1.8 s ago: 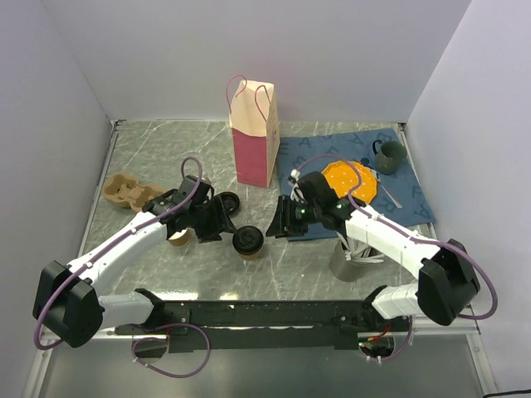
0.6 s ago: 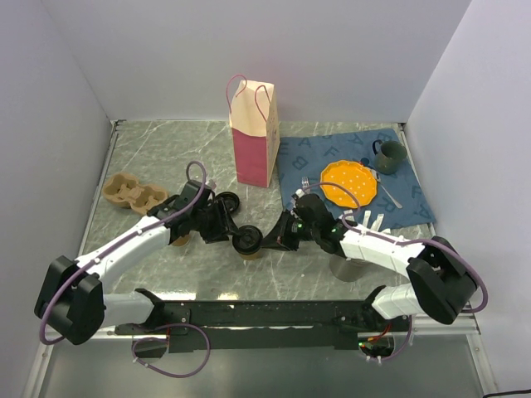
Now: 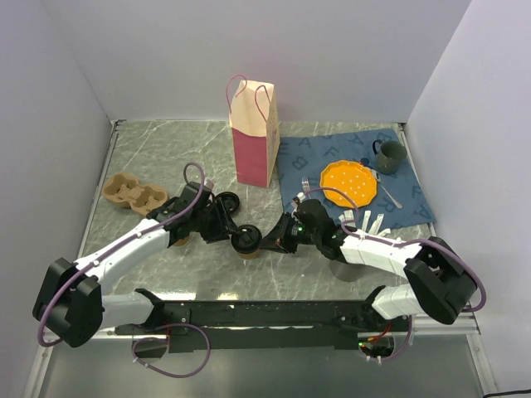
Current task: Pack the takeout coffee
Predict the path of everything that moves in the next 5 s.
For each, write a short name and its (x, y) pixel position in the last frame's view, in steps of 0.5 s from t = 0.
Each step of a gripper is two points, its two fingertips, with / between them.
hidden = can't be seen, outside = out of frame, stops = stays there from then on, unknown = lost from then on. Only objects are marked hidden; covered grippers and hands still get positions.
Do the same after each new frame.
robot's left gripper: (229, 238)/(239, 233) (230, 238)/(240, 233) (233, 234)/(244, 229) (226, 233)/(248, 224) (185, 229)/(210, 214) (176, 241)/(199, 222) (193, 252)/(212, 236) (201, 255)/(217, 242) (217, 251)/(229, 240) (227, 253)/(239, 243) (231, 253)/(242, 245)
robot's right gripper: (260, 246)/(261, 247) (261, 248)/(262, 248) (261, 244)/(265, 245) (265, 233)/(279, 234) (245, 225)/(268, 219) (250, 234)/(272, 225) (247, 241)/(269, 231) (245, 241)/(266, 232) (243, 235)/(265, 225) stops

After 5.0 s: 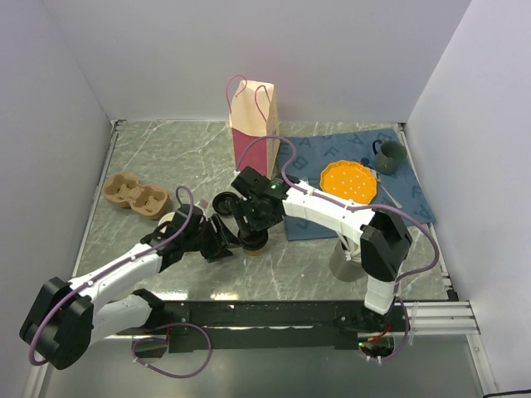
coffee cup with black lid: (252, 239) (252, 239) (252, 238) (252, 238) (252, 238) (252, 238) (256, 240) (268, 244) (285, 246) (305, 245) (306, 245)
robot's left gripper: (231, 253)/(242, 245) (222, 242)/(239, 231) (205, 238)/(224, 226) (202, 238)/(222, 226) (199, 241)/(218, 229) (198, 241)/(217, 229) (197, 241)/(217, 229) (199, 240)/(219, 228) (202, 237)/(222, 225) (201, 236)/(222, 224) (191, 211)/(214, 196)
robot's right gripper: (245, 236)/(266, 227) (245, 236)/(266, 227) (247, 237)/(269, 227) (244, 233)/(267, 223) (242, 236)/(265, 225) (243, 236)/(265, 226) (244, 237)/(262, 228) (257, 240)/(274, 233) (294, 243)/(312, 239) (299, 235)/(323, 231) (281, 181)/(307, 180)

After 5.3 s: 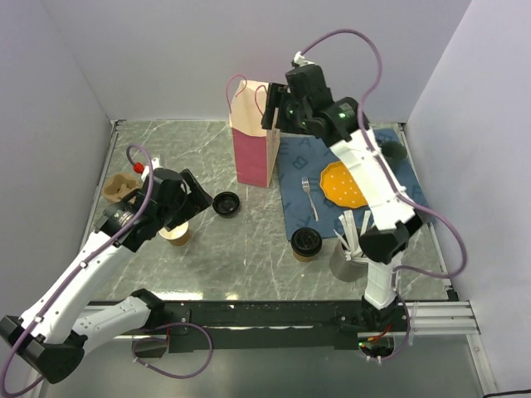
pink and tan paper bag: (255, 134) (256, 134) (253, 132) (244, 143) (237, 192) (240, 228) (238, 233) stops
robot's left gripper: (186, 215)/(210, 199) (181, 222)/(205, 207) (178, 224)/(202, 209) (174, 214)/(199, 198) (155, 211)/(181, 193) (153, 218)/(180, 199) (144, 215)/(166, 193) (134, 204)/(147, 184) (121, 192)/(140, 178) (120, 188)/(132, 176) (123, 193)/(130, 181)
robot's right gripper: (263, 123)/(288, 126) (254, 125)/(273, 128) (267, 133)/(267, 133) (274, 125)/(274, 125) (278, 190)/(278, 190) (272, 211)/(273, 211) (271, 210)/(275, 204) (265, 204)/(279, 190) (286, 213)/(302, 202) (283, 207)/(301, 198) (287, 207)/(305, 198)

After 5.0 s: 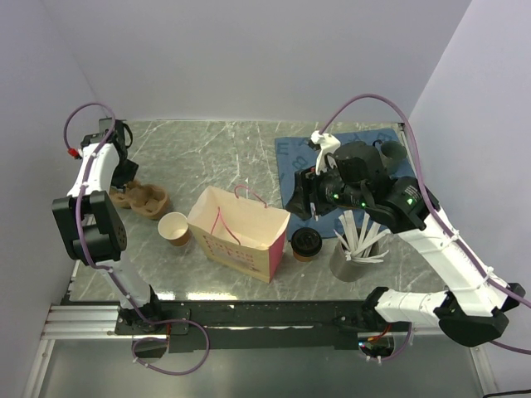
brown cardboard cup carrier: (136, 193) (136, 193) (136, 193) (133, 188) (129, 177) (158, 150) (174, 142) (188, 167) (193, 171) (193, 177) (193, 182)
robot's left gripper: (123, 193)/(130, 181) (129, 197)/(135, 186) (132, 197)/(136, 190) (126, 191)/(131, 184) (123, 180)/(127, 172) (150, 150)/(158, 143) (168, 140)/(177, 143) (183, 166)/(189, 177) (184, 166)/(190, 178) (186, 181)/(192, 192) (187, 184)/(192, 195)
robot's right gripper: (287, 207)/(305, 198) (286, 207)/(304, 197) (287, 205)/(305, 195) (286, 205)/(305, 195) (292, 207)/(310, 198) (300, 209)/(318, 200) (308, 218)/(323, 205) (285, 217)/(302, 208) (285, 220)/(303, 221) (285, 220)/(286, 220) (277, 206)/(278, 206)

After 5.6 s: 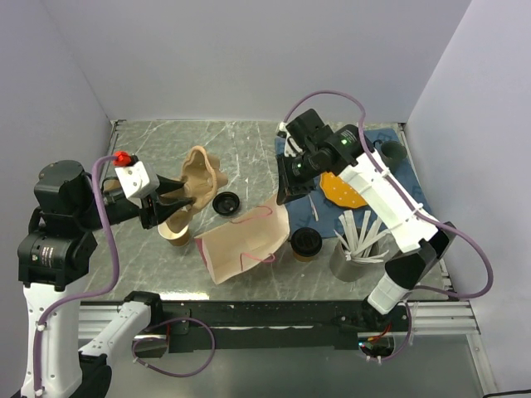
pink and tan paper bag: (243, 240) (237, 228) (231, 220) stops
brown cardboard cup carrier: (193, 189) (193, 189) (192, 185) (190, 181) (190, 178) (193, 177) (196, 176) (205, 186) (212, 188) (219, 191) (222, 193)
robot's left gripper: (186, 186)/(191, 197) (185, 185)/(191, 197) (186, 183)/(191, 194) (180, 175)/(187, 185) (180, 176)/(187, 185) (185, 174)/(192, 183) (188, 174)/(195, 183) (198, 183)/(203, 192) (208, 184)/(214, 193) (215, 188)/(220, 196) (219, 190)/(224, 199)
robot's right gripper: (279, 202)/(280, 202) (275, 191)/(283, 191) (271, 183)/(284, 182) (265, 201)/(269, 183) (231, 213)/(230, 191) (226, 208)/(225, 200) (231, 213)/(231, 213) (232, 214)/(232, 214) (237, 222)/(237, 222) (239, 231)/(239, 231) (240, 231)/(240, 231)

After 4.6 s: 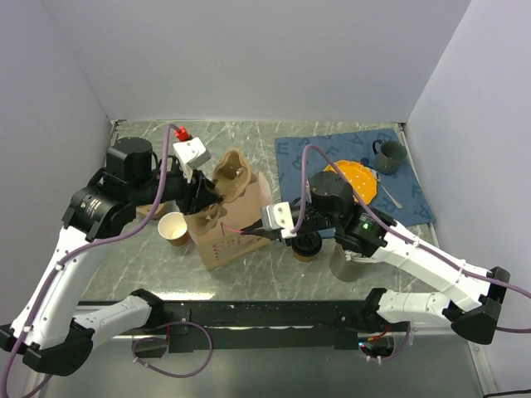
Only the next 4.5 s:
pink and tan paper bag: (230, 221) (230, 221) (229, 221) (227, 221) (224, 220) (221, 220) (218, 221) (219, 219) (222, 216) (227, 213)
brown cardboard cup carrier: (221, 192) (222, 194) (224, 197) (223, 200) (220, 201) (217, 201) (214, 202) (216, 201) (220, 198) (225, 194)
robot's left gripper: (216, 188)/(221, 197) (219, 192)/(224, 200) (221, 195)/(227, 203) (225, 198)/(230, 206) (220, 197)/(225, 205) (214, 194)/(220, 202) (210, 198)/(216, 205) (210, 200)/(217, 207) (218, 193)/(224, 200) (221, 189)/(228, 196)

